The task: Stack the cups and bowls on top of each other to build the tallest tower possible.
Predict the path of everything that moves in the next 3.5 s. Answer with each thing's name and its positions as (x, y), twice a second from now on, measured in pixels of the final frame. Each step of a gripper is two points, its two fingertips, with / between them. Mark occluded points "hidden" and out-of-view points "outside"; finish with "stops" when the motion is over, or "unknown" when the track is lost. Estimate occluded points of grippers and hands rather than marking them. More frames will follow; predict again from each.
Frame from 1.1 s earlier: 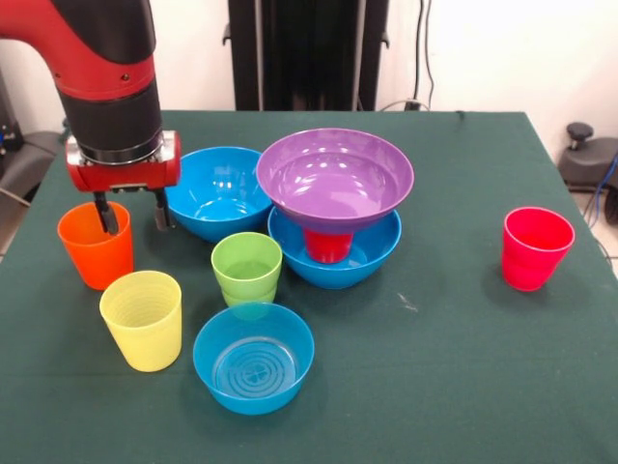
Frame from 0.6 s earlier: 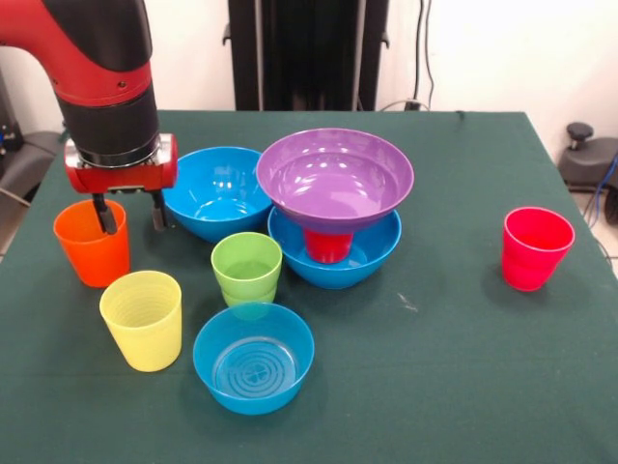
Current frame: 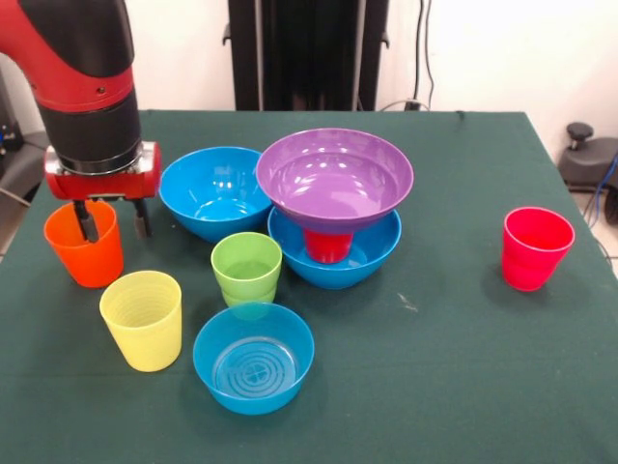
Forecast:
gripper: (146, 237)/(108, 238) (126, 246)/(87, 246) (123, 245)/(84, 246) (116, 242)/(77, 241) (113, 240)/(74, 239) (109, 232)/(71, 231) (108, 229)/(70, 228) (120, 227)/(83, 226)

